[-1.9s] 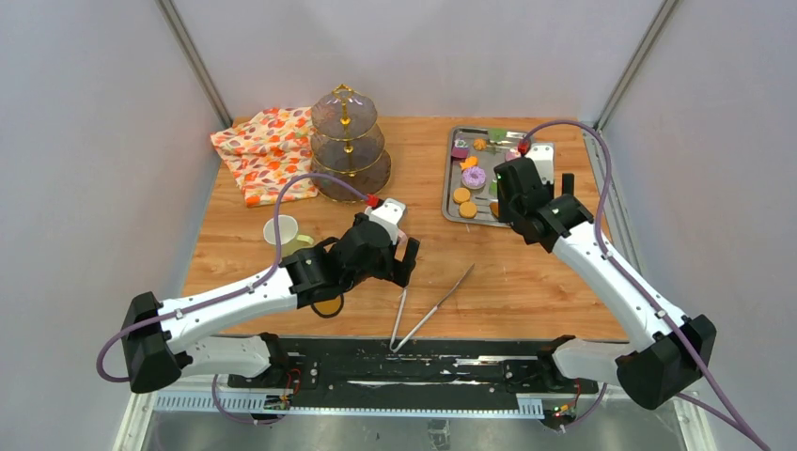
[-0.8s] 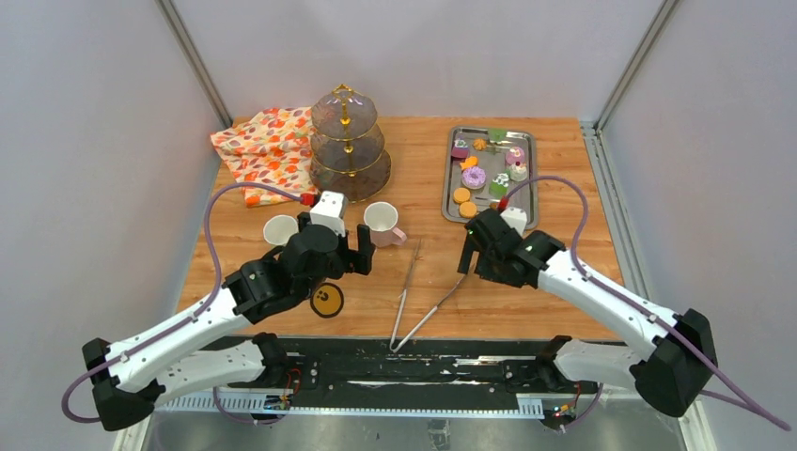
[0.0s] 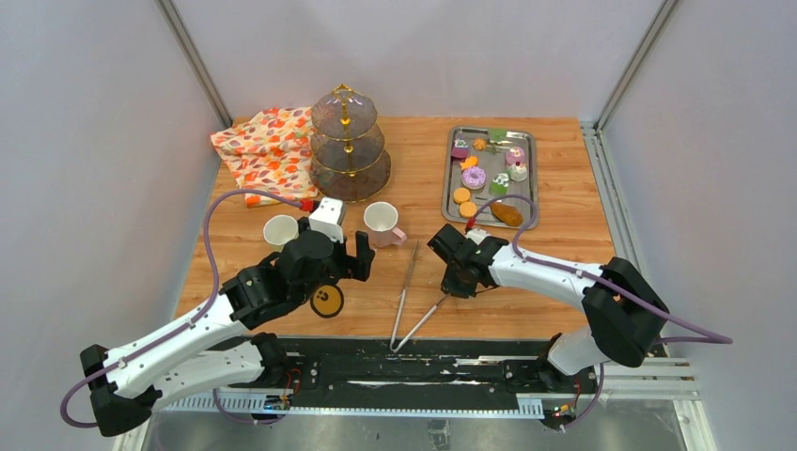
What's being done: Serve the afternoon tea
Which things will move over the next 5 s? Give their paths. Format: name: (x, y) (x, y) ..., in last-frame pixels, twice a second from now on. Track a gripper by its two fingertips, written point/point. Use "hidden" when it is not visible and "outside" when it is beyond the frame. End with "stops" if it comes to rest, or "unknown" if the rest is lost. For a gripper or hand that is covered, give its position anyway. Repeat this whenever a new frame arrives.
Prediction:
metal tongs: (420, 300) (417, 302) (398, 304) (384, 305) (385, 306) (403, 306) (449, 294) (464, 283) (464, 283) (464, 283) (457, 286)
robot's left gripper: (337, 241)/(374, 250) (335, 240)/(372, 250) (332, 242)/(370, 252) (333, 244)/(370, 253) (319, 241)/(358, 246) (316, 242)/(355, 247) (322, 241)/(360, 247) (324, 241)/(362, 247) (326, 234)/(365, 241) (331, 233)/(370, 240) (339, 232)/(378, 240)
robot's right gripper: (447, 291)/(452, 292) (457, 290)/(458, 290) (459, 266)/(462, 264) (428, 277)/(455, 275) (391, 295)/(413, 291) (417, 294)/(418, 294) (467, 273)/(468, 272) (457, 263)/(477, 250) (463, 268)/(489, 257) (459, 289)/(492, 274) (444, 303)/(474, 289)

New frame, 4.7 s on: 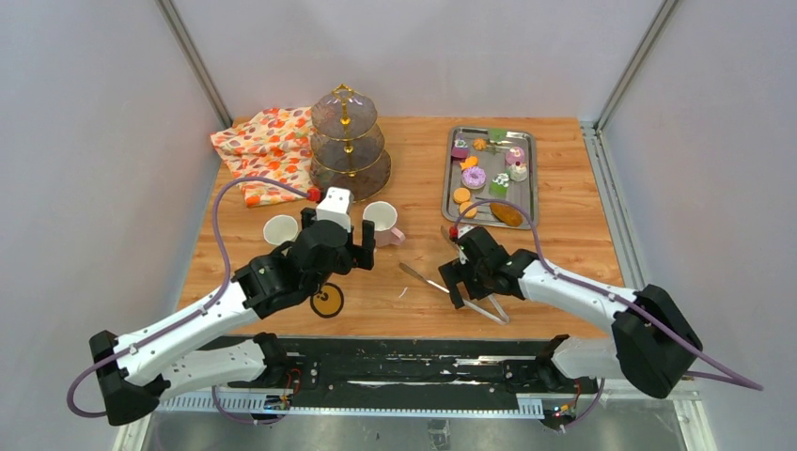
metal tongs: (464, 283) (450, 288) (438, 291) (430, 290) (440, 292) (455, 294) (504, 250) (520, 227) stops
robot's left gripper: (335, 231)/(374, 239) (343, 230)/(381, 238) (343, 229)/(381, 237) (339, 229)/(377, 236) (338, 230)/(376, 236) (332, 229)/(371, 234) (329, 226)/(368, 231) (319, 215)/(359, 218) (306, 156)/(345, 152) (312, 72)/(351, 74) (329, 83)/(361, 93)
robot's right gripper: (453, 299)/(484, 284) (434, 306)/(464, 290) (426, 296)/(456, 280) (420, 301)/(451, 284) (420, 297)/(447, 284) (456, 300)/(458, 299) (508, 247)/(511, 246) (511, 232)/(517, 232) (520, 228)/(527, 228) (516, 229)/(525, 229) (513, 230)/(522, 229)

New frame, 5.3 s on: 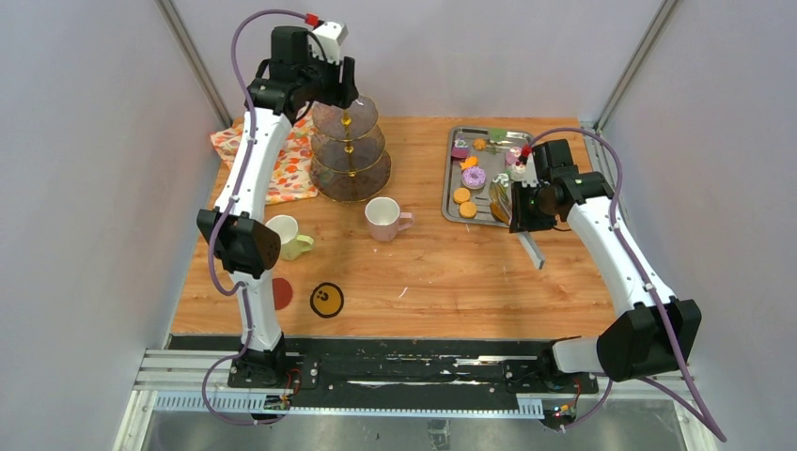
metal tongs: (519, 225) (519, 227) (520, 230) (524, 232) (526, 229) (525, 228) (521, 223) (521, 220) (525, 214) (505, 190) (485, 172)
three-tier cake stand: (349, 148) (362, 145) (381, 150) (402, 158) stops
brown croissant: (502, 212) (502, 212) (503, 213) (505, 213) (506, 213) (505, 213) (502, 207) (500, 203) (503, 191) (473, 157) (452, 142)
robot's left gripper: (338, 87)/(358, 94) (353, 86)/(356, 87) (391, 95)/(392, 95) (401, 99)/(403, 99) (403, 94)/(404, 94) (383, 90)/(413, 97) (347, 121)/(382, 128) (326, 166)/(361, 172) (315, 179)/(351, 183) (308, 188)/(344, 186) (301, 187)/(338, 184)
robot's right gripper: (512, 230)/(522, 230) (512, 233)/(521, 232) (515, 233)/(525, 233) (522, 240)/(533, 240) (524, 242)/(537, 242) (527, 236)/(541, 236) (521, 232)/(537, 232) (521, 230)/(530, 230) (526, 224)/(535, 224) (508, 203)/(517, 202) (482, 177)/(491, 175)

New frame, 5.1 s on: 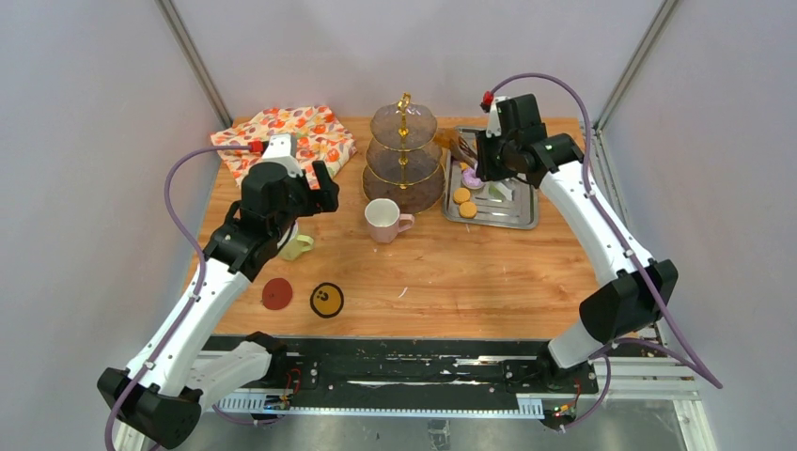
metal tongs: (479, 168) (460, 163) (453, 163) (470, 163) (515, 206) (502, 219) (489, 218) (484, 218) (486, 213) (492, 206) (500, 171)
brown croissant: (447, 140) (425, 148) (417, 151) stops
round orange biscuit: (468, 209) (468, 209) (468, 209) (468, 209) (468, 209) (470, 208) (473, 206) (472, 205) (475, 200) (479, 192) (483, 146)
robot's right gripper: (478, 174)/(487, 172) (455, 169)/(463, 167) (446, 166)/(460, 163) (466, 168)/(474, 166) (513, 211)/(522, 211) (494, 226)/(507, 225) (486, 224)/(502, 221) (484, 224)/(498, 222) (486, 223)/(499, 221) (490, 210)/(504, 208) (501, 180)/(515, 178)

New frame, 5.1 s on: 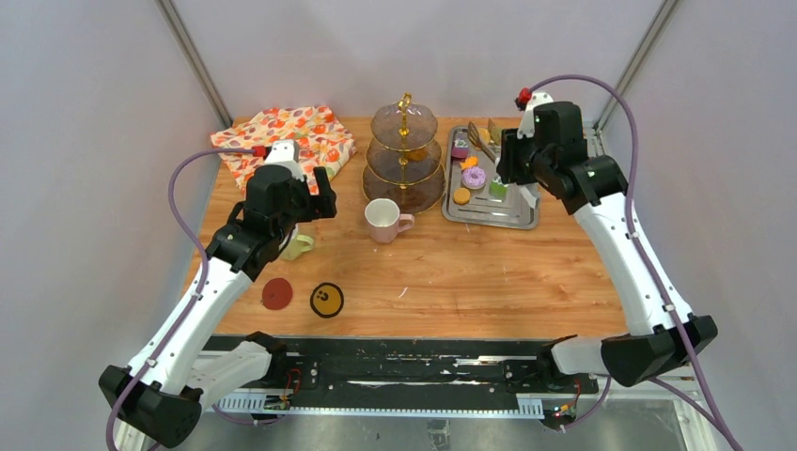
metal tongs: (502, 162) (475, 143) (456, 135) (480, 142) (520, 177) (517, 206) (513, 208) (504, 202) (493, 196) (469, 194) (438, 193)
round orange biscuit: (483, 135) (450, 118) (423, 117) (417, 121) stops
green cake slice: (498, 186) (498, 186) (498, 186) (498, 186) (498, 186) (498, 185) (496, 181) (478, 168) (458, 153) (430, 152) (399, 159)
robot's right gripper: (500, 168)/(514, 166) (459, 140)/(473, 136) (444, 143)/(460, 139) (470, 135)/(477, 133) (519, 205)/(526, 205) (516, 217)/(526, 216) (514, 216)/(520, 216) (519, 210)/(525, 210) (509, 202)/(515, 202) (468, 211)/(474, 209) (443, 203)/(448, 201)

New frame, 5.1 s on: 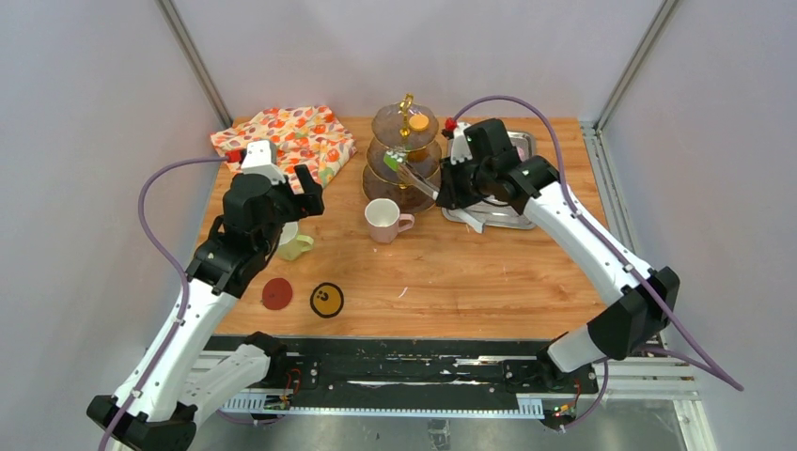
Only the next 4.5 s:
metal tongs: (435, 193) (424, 188) (422, 183) (438, 186) (475, 202) (490, 214) (484, 216) (479, 214) (483, 212) (484, 187)
round orange biscuit: hidden (461, 196) (461, 196) hidden (461, 196) (461, 196) (461, 195) (463, 193) (468, 191) (467, 160)
robot's right gripper: (438, 202)/(443, 201) (423, 196)/(428, 194) (419, 190)/(430, 187) (432, 189)/(440, 187) (486, 206)/(494, 205) (488, 217)/(501, 217) (480, 225)/(494, 224) (477, 220)/(491, 218) (482, 216)/(495, 214) (487, 192)/(500, 190)

